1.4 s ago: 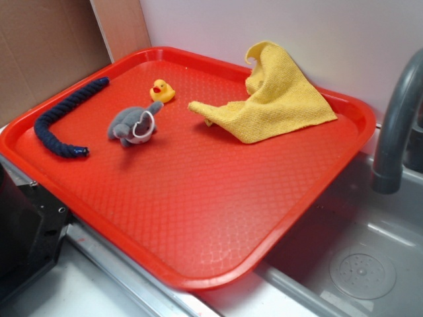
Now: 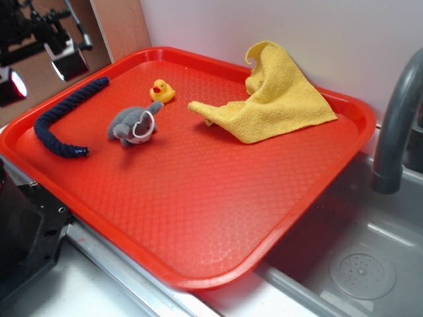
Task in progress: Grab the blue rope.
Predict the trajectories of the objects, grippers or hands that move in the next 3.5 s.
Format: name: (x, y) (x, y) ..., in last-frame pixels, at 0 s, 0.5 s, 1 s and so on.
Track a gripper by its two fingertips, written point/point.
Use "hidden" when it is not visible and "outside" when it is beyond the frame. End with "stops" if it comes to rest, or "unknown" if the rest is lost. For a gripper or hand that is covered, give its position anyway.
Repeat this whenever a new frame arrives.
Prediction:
blue rope: (64, 119) (64, 119) (72, 116) (80, 113) (110, 83) (149, 40) (150, 22) (153, 43)
robot's right gripper: (24, 98)/(75, 78) (37, 138)/(85, 122) (42, 147)/(87, 134) (53, 143)/(78, 136) (70, 102)/(89, 100) (126, 4)/(144, 8) outside (137, 13)/(152, 21)

